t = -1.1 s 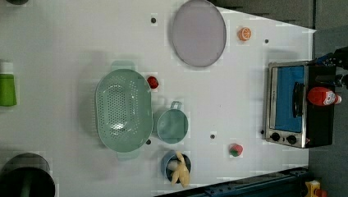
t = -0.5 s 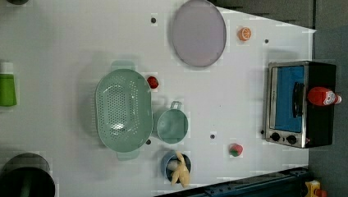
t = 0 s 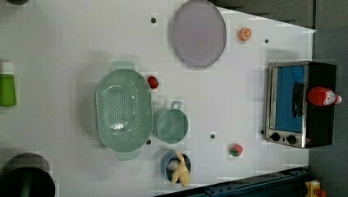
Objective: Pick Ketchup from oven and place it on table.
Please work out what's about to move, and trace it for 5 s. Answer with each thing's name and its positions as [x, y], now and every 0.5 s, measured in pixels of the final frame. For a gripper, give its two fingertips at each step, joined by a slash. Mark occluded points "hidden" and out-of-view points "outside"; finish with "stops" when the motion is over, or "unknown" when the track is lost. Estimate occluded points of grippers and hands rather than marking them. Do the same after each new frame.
red ketchup bottle: [324, 97] [324, 97] [324, 97] [324, 97] [326, 98] [328, 100] hidden [333, 72] [288, 74] [252, 83] [234, 100]
black robot gripper: outside [340, 92]/[345, 115] [343, 88]/[343, 111] [332, 83]/[333, 106] [323, 87]/[326, 108] [325, 89]/[328, 110] outside outside outside [237, 88]/[246, 89] [224, 102]/[232, 102]

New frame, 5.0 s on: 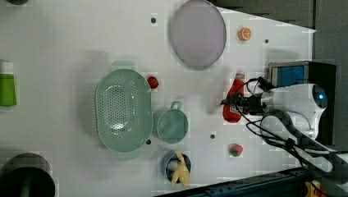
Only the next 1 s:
red ketchup bottle: [234, 100] [230, 99] [226, 98]
black robot gripper: [221, 103]/[229, 103] [258, 87]/[265, 97] [296, 70]/[300, 91]

